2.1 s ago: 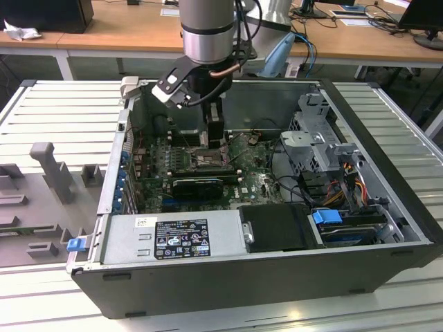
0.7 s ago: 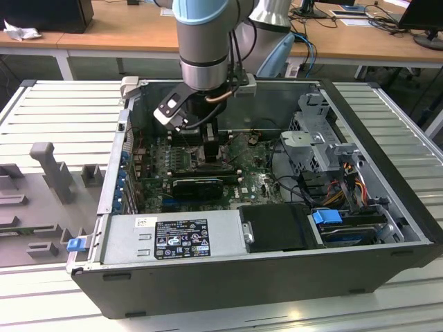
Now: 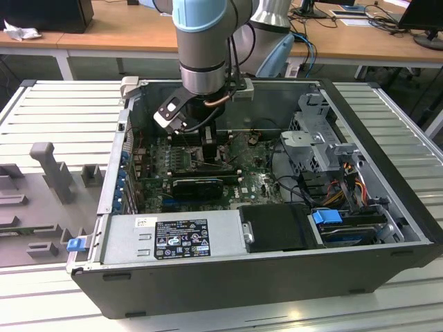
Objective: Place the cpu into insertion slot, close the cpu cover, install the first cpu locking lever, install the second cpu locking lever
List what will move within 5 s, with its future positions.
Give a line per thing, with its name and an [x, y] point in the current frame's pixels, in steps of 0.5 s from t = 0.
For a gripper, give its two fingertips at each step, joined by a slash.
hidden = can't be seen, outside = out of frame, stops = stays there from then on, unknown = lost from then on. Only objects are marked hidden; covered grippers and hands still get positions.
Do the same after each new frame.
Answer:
gripper: [209, 164]/[208, 150] [209, 164]/[207, 151] [209, 165]/[207, 151] [209, 166]/[207, 152] [209, 166]/[207, 150] [209, 165]/[207, 149] [209, 161]/[207, 151] [208, 155]/[208, 154] [208, 154]/[208, 153] [210, 152]/[210, 152] [212, 151]/[212, 151]

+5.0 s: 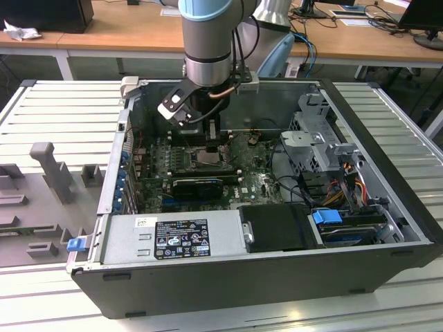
gripper: [212, 151]/[212, 151] [212, 149]/[212, 149] [212, 147]/[212, 147] [214, 146]/[214, 146] [216, 146]/[216, 146] [217, 143]/[217, 143] [217, 143]/[217, 143] [217, 143]/[217, 143] [218, 143]/[218, 143] [223, 143]/[223, 143] [225, 143]/[225, 142]

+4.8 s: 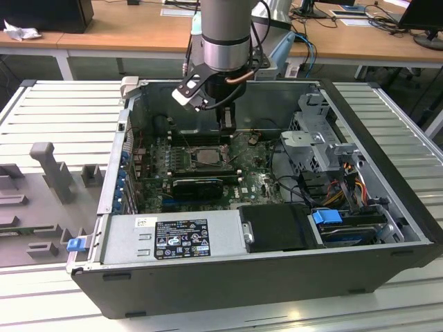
metal CPU cover frame: [237, 147] [237, 147] [237, 147] [237, 147] [237, 147] [237, 147] [237, 147] [236, 146] [235, 146] [226, 148] [210, 154]
gripper: [224, 143]/[224, 143] [225, 141]/[225, 141] [225, 139]/[225, 138] [225, 138]/[225, 137] [229, 137]/[229, 137] [247, 137]/[247, 137] [250, 138]/[250, 138] [255, 142]/[255, 142] [250, 143]/[250, 143] [238, 143]/[237, 143] [225, 144]/[224, 144]

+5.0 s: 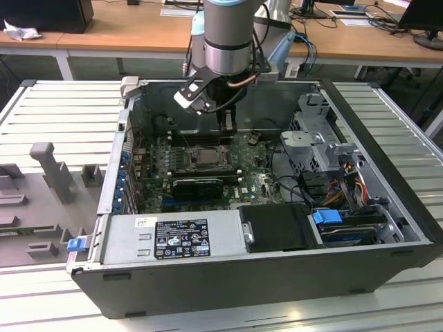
gripper: [225, 144]/[224, 144] [221, 149]/[221, 149] [213, 151]/[213, 151] [209, 151]/[209, 151] [207, 151]/[207, 151] [207, 149]/[207, 149] [207, 148]/[207, 148] [207, 147]/[207, 147] [207, 145]/[207, 144] [208, 142]/[208, 142] [208, 140]/[208, 140]

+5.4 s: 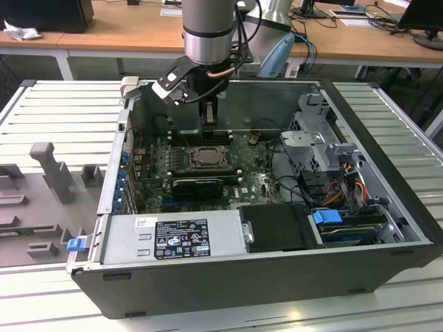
gripper: [208, 138]/[208, 138] [208, 136]/[208, 136] [208, 133]/[208, 133] [208, 128]/[208, 128] [208, 125]/[208, 125] stops

